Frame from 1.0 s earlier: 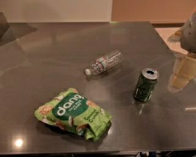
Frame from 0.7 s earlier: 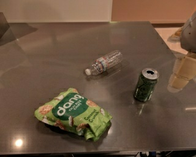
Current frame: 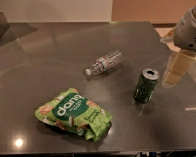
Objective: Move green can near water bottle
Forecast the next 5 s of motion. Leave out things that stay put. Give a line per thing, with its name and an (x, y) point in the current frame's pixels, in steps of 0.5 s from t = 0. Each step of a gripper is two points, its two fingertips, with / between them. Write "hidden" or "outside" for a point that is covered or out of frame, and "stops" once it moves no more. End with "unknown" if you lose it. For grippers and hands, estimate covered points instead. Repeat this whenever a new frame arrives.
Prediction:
green can: (147, 85) (146, 85) (146, 85) (146, 85) (146, 85) (146, 85) (145, 84) (139, 77) (133, 69) (129, 65) (128, 63)
robot gripper: (161, 41)/(166, 86) (156, 46)/(162, 90) (151, 51)/(159, 94) (147, 56)/(156, 96) (144, 63)/(152, 93) (142, 69)/(147, 91) (140, 70)/(144, 89) (135, 63)/(137, 80) (130, 55)/(130, 71) (126, 52)/(126, 66) (125, 51)/(124, 64)

